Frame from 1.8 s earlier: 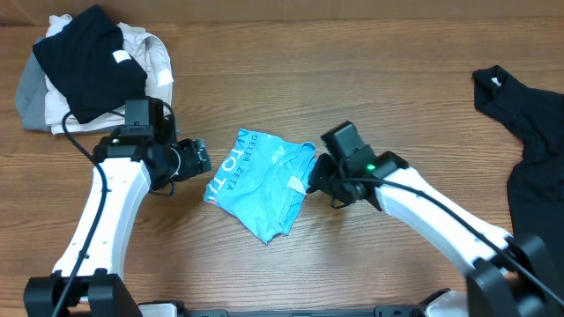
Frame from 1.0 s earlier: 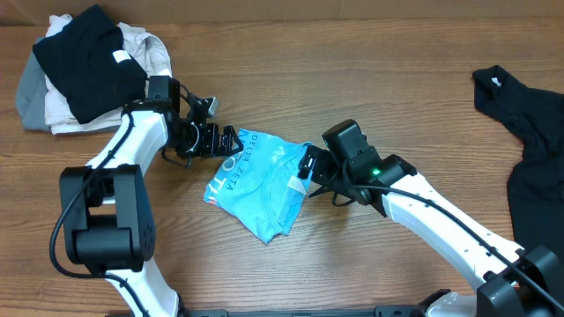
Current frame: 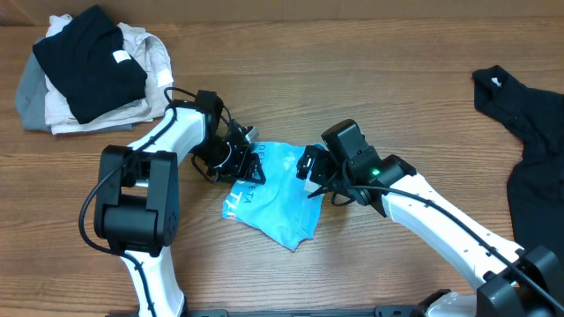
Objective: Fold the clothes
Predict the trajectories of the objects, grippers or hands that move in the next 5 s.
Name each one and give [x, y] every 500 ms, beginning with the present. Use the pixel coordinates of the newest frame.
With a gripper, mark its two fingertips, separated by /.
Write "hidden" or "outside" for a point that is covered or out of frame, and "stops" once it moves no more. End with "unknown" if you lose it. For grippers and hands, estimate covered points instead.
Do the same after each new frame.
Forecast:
light blue folded t-shirt: [276, 191] [277, 165] [278, 139] [220, 91] [166, 50] [120, 56] [76, 74] stops
robot's left gripper: [249, 182]/[265, 181] [269, 166]/[270, 165] [250, 129]/[251, 129] [195, 87]/[196, 87] [145, 27]/[146, 27] [60, 47]/[64, 46] [24, 80]/[66, 63] [64, 67]/[71, 64] [109, 40]/[109, 40] [102, 41]/[102, 41] [63, 22]/[63, 22]

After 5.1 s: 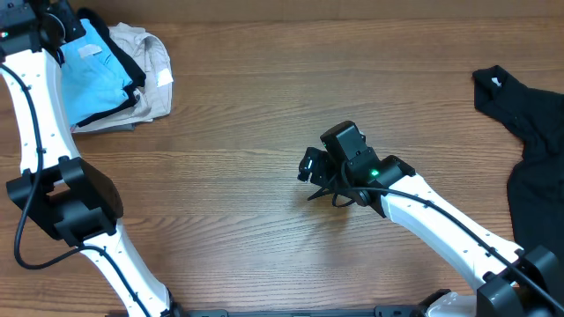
robot's left gripper: [60, 24]/[60, 24] [89, 63]/[89, 63] [73, 23]/[101, 7] [89, 51]/[125, 16] [145, 119]/[199, 110] [151, 154]/[206, 152] [161, 148]/[213, 141] [172, 139]/[221, 128] [183, 136]/[228, 123] [189, 138]/[232, 123] [191, 139]/[233, 125]
robot's right gripper: [301, 167]/[338, 180] [301, 167]/[338, 180] [301, 168]/[339, 181] [337, 181]/[375, 194] [390, 228]/[421, 246] [433, 181]/[459, 189] [464, 171]/[498, 187] [455, 186]/[497, 204] [459, 189]/[502, 208] [515, 202]/[551, 239] [482, 186]/[513, 217]

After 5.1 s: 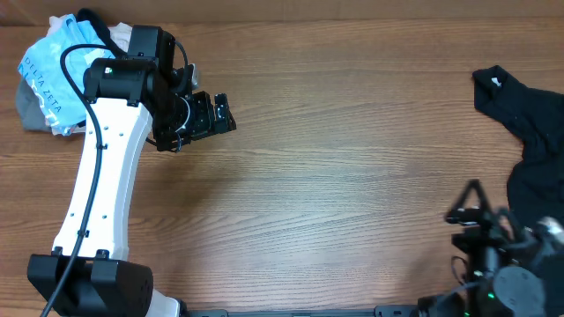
robot's left gripper: [191, 139]/[233, 125] [191, 139]/[233, 125] [191, 139]/[233, 125] [191, 139]/[233, 125] [191, 139]/[233, 125] [191, 139]/[233, 125] [182, 137]/[227, 124] [142, 172]/[196, 165] [153, 207]/[199, 201] [160, 190]/[203, 189] [153, 181]/[200, 184]
robot's right gripper: [468, 182]/[499, 208] [421, 172]/[457, 180] [422, 171]/[460, 180] [411, 177]/[455, 179] stops

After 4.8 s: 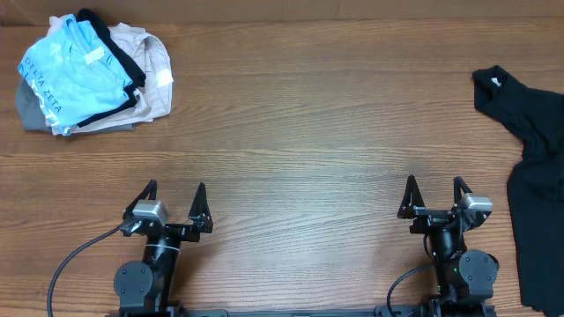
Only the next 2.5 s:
robot's left gripper: [155, 181]/[200, 183] [151, 184]/[198, 187] [144, 185]/[193, 186] stops

